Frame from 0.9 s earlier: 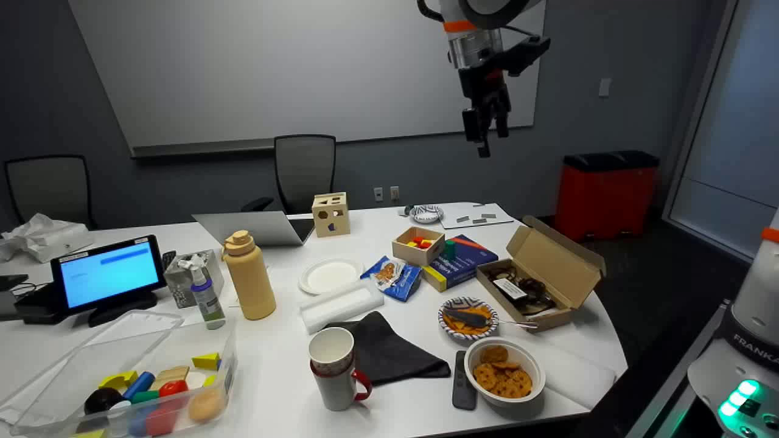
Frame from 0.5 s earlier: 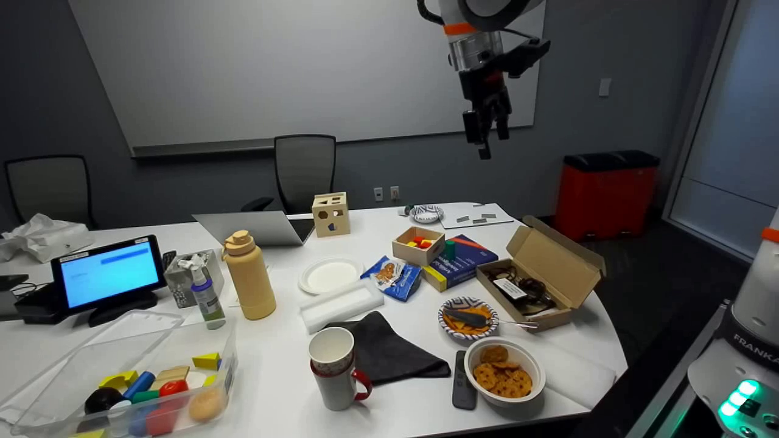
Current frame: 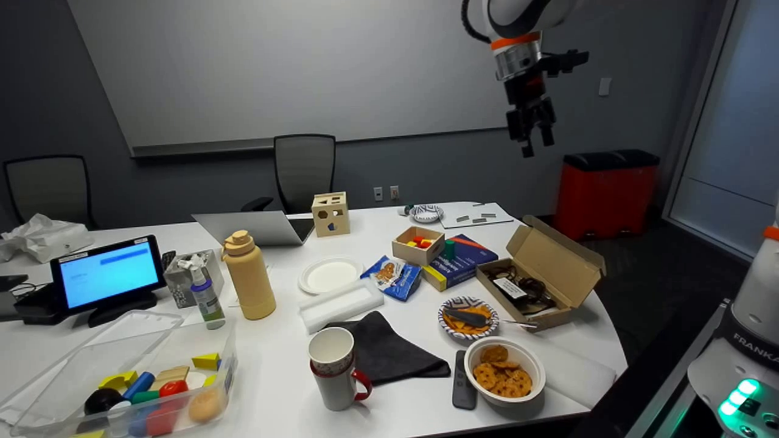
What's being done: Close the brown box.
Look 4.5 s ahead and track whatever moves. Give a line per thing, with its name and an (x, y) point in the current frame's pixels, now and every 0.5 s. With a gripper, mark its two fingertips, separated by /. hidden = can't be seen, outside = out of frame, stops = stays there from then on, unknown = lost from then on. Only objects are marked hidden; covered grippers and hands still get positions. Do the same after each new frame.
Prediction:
brown cardboard box: (538, 279) (538, 279) (538, 279) (538, 279) (538, 279) (534, 279) (526, 286) (522, 292) (520, 295) (527, 298)
gripper: (549, 146)/(531, 157) (590, 159)/(566, 165) (604, 202)/(579, 206) (610, 233)/(585, 237) (594, 248)/(569, 251) (577, 250)/(552, 252) (558, 258)/(536, 260) (550, 274)/(531, 280) (538, 279)/(524, 291) (544, 280)/(532, 293)

